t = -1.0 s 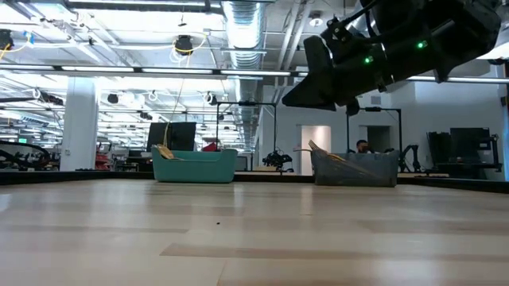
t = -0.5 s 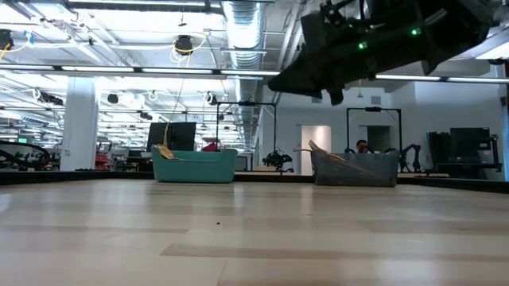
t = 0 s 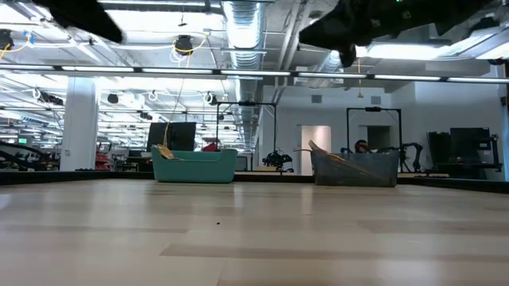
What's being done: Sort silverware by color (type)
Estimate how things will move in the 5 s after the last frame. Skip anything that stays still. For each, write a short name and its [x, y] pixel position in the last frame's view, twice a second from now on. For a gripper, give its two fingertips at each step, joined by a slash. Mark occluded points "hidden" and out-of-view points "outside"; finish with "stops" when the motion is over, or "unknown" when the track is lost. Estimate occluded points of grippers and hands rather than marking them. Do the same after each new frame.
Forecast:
robot's left gripper: [117, 39]/[116, 37] [191, 76]/[191, 76] [163, 60]/[163, 60] [146, 63]/[146, 63] [134, 49]/[134, 49] [133, 46]/[133, 46] [136, 61]/[136, 61] [133, 62]/[133, 62] [131, 64]/[131, 64] [121, 67]/[121, 67] [122, 79]/[122, 79]
robot's right gripper: [296, 35]/[296, 39] [308, 46]/[308, 49] [333, 66]/[332, 69] [359, 41]/[357, 45] [382, 43]/[380, 47] [394, 47]/[391, 51] [400, 51]/[397, 55] [398, 67]/[396, 71] [400, 83]/[397, 87] stops

